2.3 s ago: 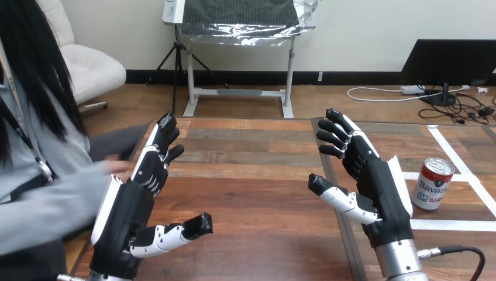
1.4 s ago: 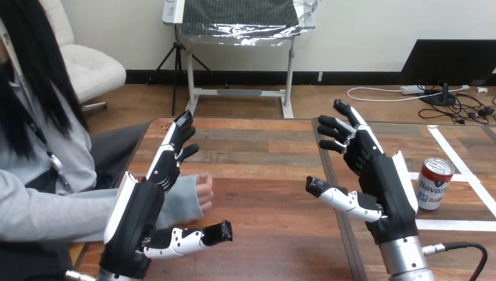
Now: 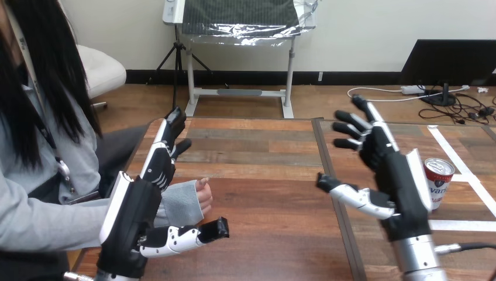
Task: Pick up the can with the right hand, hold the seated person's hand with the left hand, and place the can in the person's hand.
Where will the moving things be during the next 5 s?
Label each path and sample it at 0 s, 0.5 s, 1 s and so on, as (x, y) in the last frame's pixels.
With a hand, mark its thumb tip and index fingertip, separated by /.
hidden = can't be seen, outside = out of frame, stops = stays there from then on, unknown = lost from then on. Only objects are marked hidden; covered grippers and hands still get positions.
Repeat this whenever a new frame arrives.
left robot hand: (226, 227)/(180, 109) (223, 231)/(179, 112) (222, 232)/(177, 114) (220, 233)/(176, 114) (218, 234)/(175, 114) (217, 234)/(174, 114) (216, 234)/(174, 114) (214, 235)/(172, 114) (209, 238)/(170, 113) (206, 241)/(170, 111) (205, 242)/(170, 108)
right robot hand: (319, 179)/(353, 97) (348, 163)/(393, 85) (374, 147)/(429, 70) (391, 137)/(456, 63) (408, 127)/(482, 56) (419, 126)/(490, 82) (429, 127)/(494, 115) (430, 135)/(492, 128) (420, 151)/(485, 127) (412, 165)/(478, 137) (413, 171)/(475, 150)

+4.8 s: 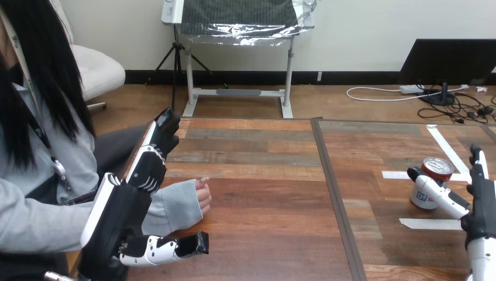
red and white can: (432, 184) (432, 184) (432, 184) (432, 184) (432, 184) (432, 184) (425, 182) (414, 184) (402, 187) (395, 188) (391, 189)
left robot hand: (206, 242)/(170, 109) (203, 243)/(168, 107) (199, 244)/(164, 107) (196, 245)/(162, 107) (195, 248)/(160, 106) (195, 249)/(160, 107) (187, 248)/(154, 107) (181, 248)/(149, 107) (176, 248)/(144, 108) (171, 247)/(139, 106) (169, 246)/(138, 105)
right robot hand: (410, 172)/(474, 147) (416, 170)/(474, 153) (417, 169)/(469, 156) (414, 170)/(462, 158) (411, 171)/(456, 158) (405, 168)/(451, 153) (398, 163)/(452, 143) (396, 159)/(451, 142) (395, 157)/(450, 143) (388, 159)/(442, 146) (383, 160)/(434, 148)

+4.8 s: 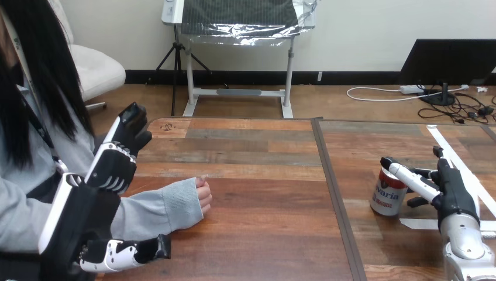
left robot hand: (168, 246)/(135, 104) (170, 247)/(142, 106) (171, 245)/(143, 106) (172, 243)/(145, 106) (176, 244)/(149, 105) (176, 245)/(147, 104) (175, 245)/(146, 104) (175, 246)/(145, 103) (175, 246)/(146, 102) (174, 246)/(145, 100) (172, 245)/(141, 98)
right robot hand: (383, 161)/(436, 148) (382, 159)/(432, 148) (379, 157)/(427, 149) (376, 154)/(423, 145) (375, 151)/(420, 140) (365, 155)/(411, 139) (355, 159)/(403, 138) (347, 164)/(396, 139) (346, 180)/(397, 148) (347, 188)/(396, 155) (351, 188)/(394, 160)

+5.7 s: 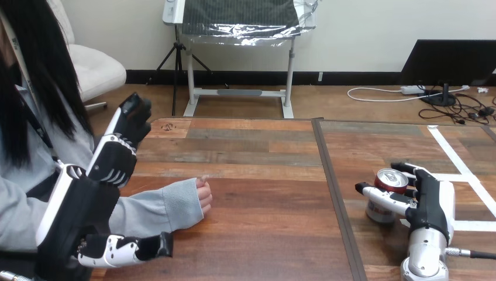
red and white can: (387, 196) (389, 196) (388, 196) (381, 195) (368, 194) (362, 194) (358, 194) (353, 194) (349, 193) (345, 190) (337, 189)
left robot hand: (170, 244)/(136, 95) (170, 241)/(134, 93) (174, 240)/(138, 96) (175, 241)/(140, 98) (177, 240)/(142, 99) (182, 238)/(148, 104) (185, 238)/(150, 107) (184, 238)/(148, 105) (179, 233)/(143, 99) (177, 231)/(138, 95) (177, 229)/(139, 92)
right robot hand: (357, 187)/(392, 165) (360, 183)/(399, 170) (359, 181)/(397, 169) (353, 180)/(383, 166) (341, 181)/(367, 164) (335, 180)/(360, 162) (330, 180)/(355, 161) (325, 181)/(349, 161) (321, 180)/(344, 159) (317, 179)/(340, 156) (307, 181)/(329, 154)

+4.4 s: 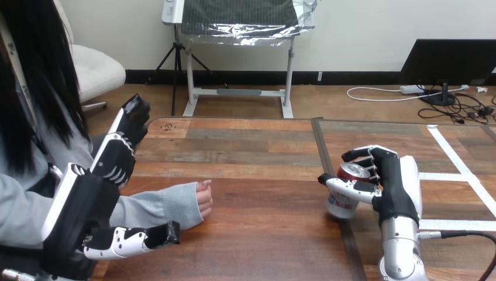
red and white can: (347, 190) (339, 187) (328, 197) (320, 206) (321, 207) stops
left robot hand: (177, 232)/(138, 95) (177, 229)/(138, 92) (179, 228)/(141, 89) (182, 227)/(144, 87) (183, 229)/(148, 89) (184, 230)/(152, 92) (185, 231)/(155, 93) stops
right robot hand: (319, 179)/(343, 157) (309, 179)/(332, 153) (300, 189)/(319, 160) (292, 197)/(309, 165) (290, 198)/(307, 166) (289, 199)/(305, 166) (287, 200)/(303, 167) (286, 199)/(302, 165) (283, 196)/(302, 157) (280, 195)/(304, 147) (280, 195)/(311, 144)

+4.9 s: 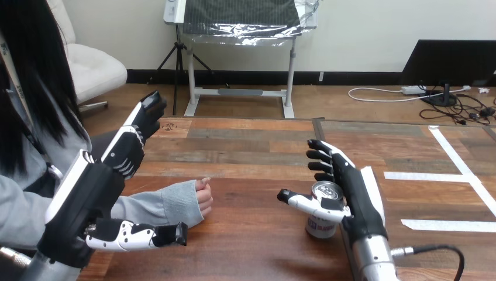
right robot hand: (279, 195)/(309, 143) (285, 198)/(318, 150) (288, 199)/(321, 153) (288, 205)/(319, 159) (289, 208)/(319, 161) (291, 208)/(321, 161) (293, 210)/(323, 162) (298, 210)/(325, 167) (301, 210)/(324, 177) (301, 209)/(322, 180) (299, 208)/(320, 180)

